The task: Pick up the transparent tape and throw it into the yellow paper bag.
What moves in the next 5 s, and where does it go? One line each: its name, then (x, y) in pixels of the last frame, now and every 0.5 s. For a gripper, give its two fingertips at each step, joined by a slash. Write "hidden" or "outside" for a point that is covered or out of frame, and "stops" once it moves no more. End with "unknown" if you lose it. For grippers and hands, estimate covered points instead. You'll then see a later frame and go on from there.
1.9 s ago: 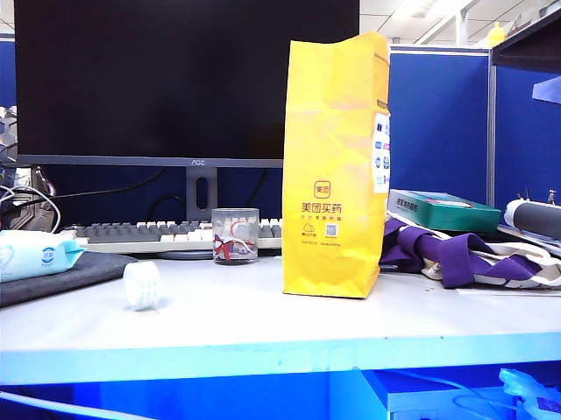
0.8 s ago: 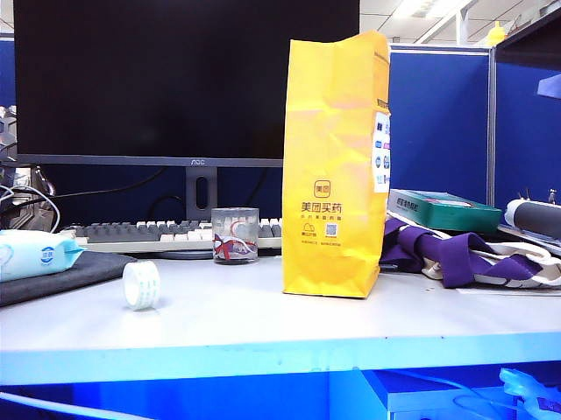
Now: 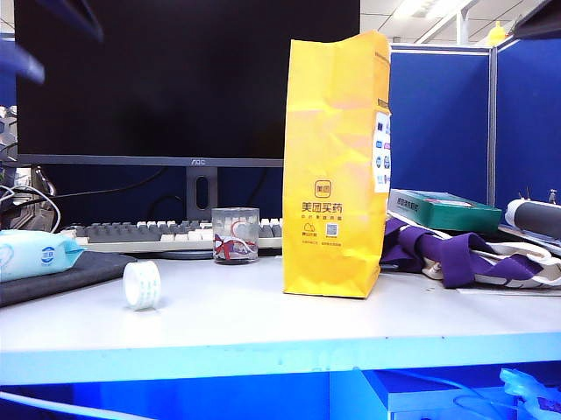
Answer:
transparent tape roll: (142, 285) (142, 285) (142, 285) (142, 285) (142, 285) (142, 285) (142, 285) (142, 285) (157, 291) (170, 294) (173, 294)
robot's left gripper: (36, 75)/(91, 39) (63, 98)/(129, 64) (102, 193)/(179, 179) (118, 204)/(192, 190) (120, 249)/(195, 236) (110, 257)/(188, 246) (106, 271)/(187, 259) (124, 293)/(203, 279) (147, 285)/(193, 277) (157, 284)/(185, 279) (147, 282)/(218, 271)
robot's right gripper: (533, 25)/outside (409, 91)/(460, 112) (366, 119)/(415, 136) (362, 124)/(411, 148) (356, 110)/(401, 141) stops

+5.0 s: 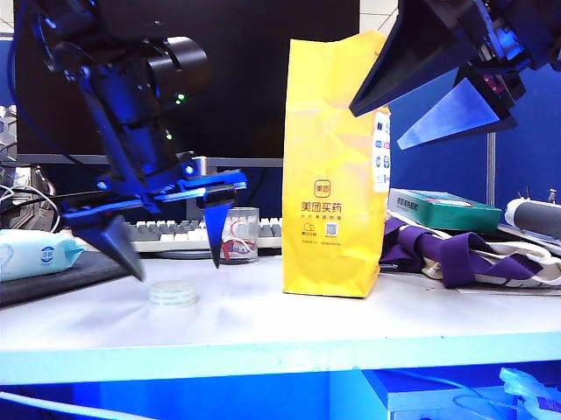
transparent tape roll: (173, 294) (177, 292) (187, 291) (251, 280) (266, 278) stops
robot's left gripper: (143, 282)/(217, 272) (147, 301)/(219, 293) (168, 296)/(201, 293) (191, 283)/(216, 280) (227, 224)/(279, 218) (234, 224)/(261, 232) (246, 246)/(265, 257) (261, 245)/(276, 253) (257, 264)/(271, 273) (261, 272)/(275, 282) (265, 283)/(277, 292)
robot's right gripper: (354, 108)/(399, 141) (354, 108)/(399, 141) (354, 108)/(398, 141) (354, 108)/(399, 141) (353, 105)/(399, 136) (359, 112)/(406, 137) (361, 116)/(409, 139) (359, 128)/(408, 150) (359, 129)/(408, 150) (360, 135)/(410, 154) (356, 138)/(406, 157)

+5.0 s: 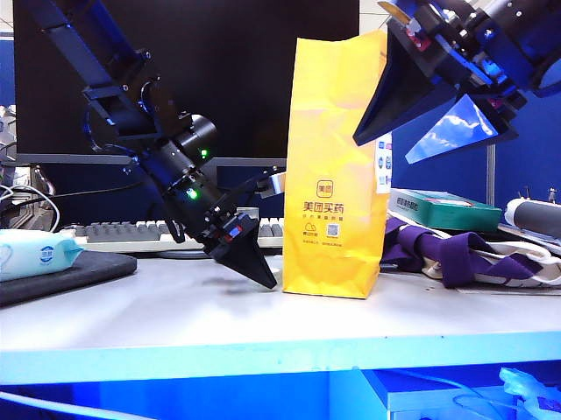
transparent tape roll: (265, 278) (267, 278) (262, 259) (234, 184) hidden hidden (333, 3) hidden hidden hidden hidden
robot's left gripper: (264, 283)/(278, 292) (269, 283)/(278, 288) (271, 268)/(281, 271) (220, 203)/(232, 207) (201, 48)/(214, 45) outside outside (329, 12)/outside outside outside outside
robot's right gripper: (356, 138)/(406, 157) (355, 138)/(404, 157) (354, 140)/(404, 159) (353, 137)/(402, 155) (331, 2)/(379, 30) outside outside outside outside outside outside

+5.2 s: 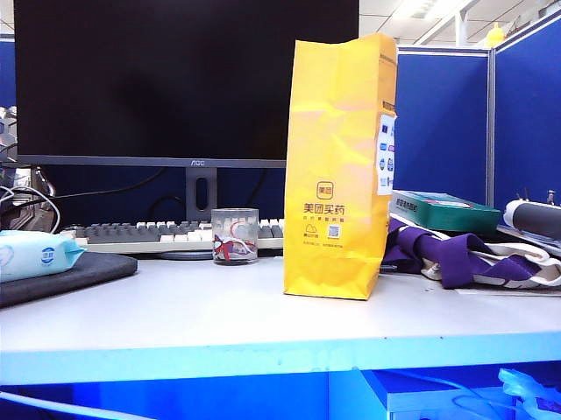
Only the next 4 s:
robot's right gripper: outside outside outside/(541, 14) outside (510, 46)/outside (509, 82)/outside outside outside outside

